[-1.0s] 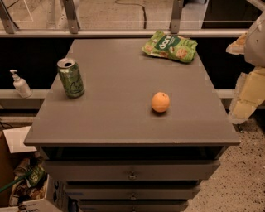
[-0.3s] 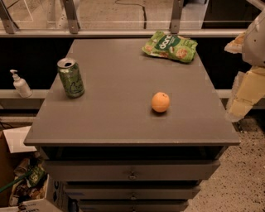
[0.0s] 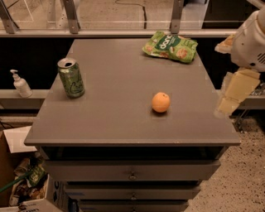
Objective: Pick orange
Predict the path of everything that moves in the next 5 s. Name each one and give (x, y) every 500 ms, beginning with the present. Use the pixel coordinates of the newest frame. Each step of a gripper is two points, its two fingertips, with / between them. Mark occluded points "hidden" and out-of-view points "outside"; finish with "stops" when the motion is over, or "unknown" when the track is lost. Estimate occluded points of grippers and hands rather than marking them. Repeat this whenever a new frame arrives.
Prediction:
orange: (160, 102) (160, 102) (160, 102) (160, 102) (160, 102) (160, 102) (160, 102) (160, 102) (160, 100) (160, 91) (159, 78)
robot gripper: (220, 115)/(217, 49) (198, 112)/(195, 53) (182, 110)/(179, 57) (172, 111)/(169, 62) (169, 116)/(165, 68) (167, 121)/(162, 73) (165, 123)/(159, 76) (160, 117)/(156, 88) (158, 113)/(155, 93) (157, 103)/(155, 84) (155, 91)/(154, 72)

